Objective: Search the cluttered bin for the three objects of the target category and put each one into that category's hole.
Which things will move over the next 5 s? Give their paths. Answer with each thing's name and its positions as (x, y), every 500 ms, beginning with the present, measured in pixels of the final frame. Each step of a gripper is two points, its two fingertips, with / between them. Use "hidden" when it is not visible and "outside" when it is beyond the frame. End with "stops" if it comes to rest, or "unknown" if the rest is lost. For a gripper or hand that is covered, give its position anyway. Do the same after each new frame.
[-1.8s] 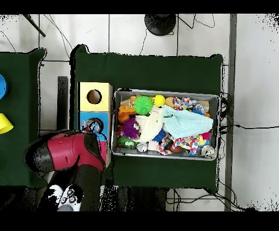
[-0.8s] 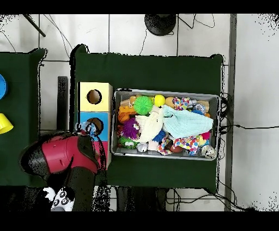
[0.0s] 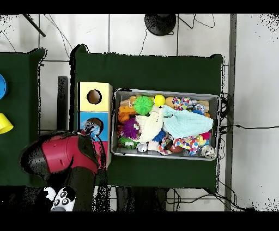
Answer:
gripper: (82, 133)/(90, 130) (81, 133)/(89, 130) (81, 132)/(90, 129) (85, 129)/(94, 126) (92, 128)/(99, 127) (96, 129)/(96, 129) (96, 129)/(96, 129) (96, 129)/(96, 129) (98, 127)/(98, 127) (99, 125)/(99, 125) (99, 124)/(99, 124)

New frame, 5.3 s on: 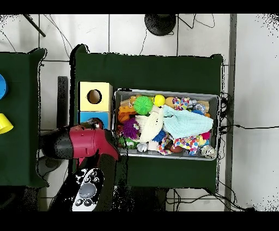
gripper: (99, 123)/(99, 123) (103, 116)/(103, 116) (104, 114)/(104, 114) (104, 114)/(104, 114) (104, 118)/(104, 118) (100, 122)/(100, 122) (99, 114)/(99, 114) (103, 107)/(103, 107) (104, 103)/(104, 103) (107, 104)/(107, 104) (111, 107)/(111, 107)

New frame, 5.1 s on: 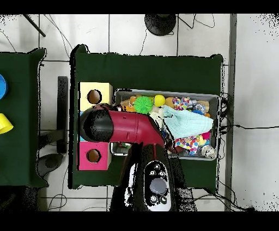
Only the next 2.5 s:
gripper: (111, 107)/(111, 107) (114, 104)/(114, 104) (117, 100)/(117, 100) (119, 99)/(119, 99) (120, 103)/(120, 103) (123, 106)/(123, 106)

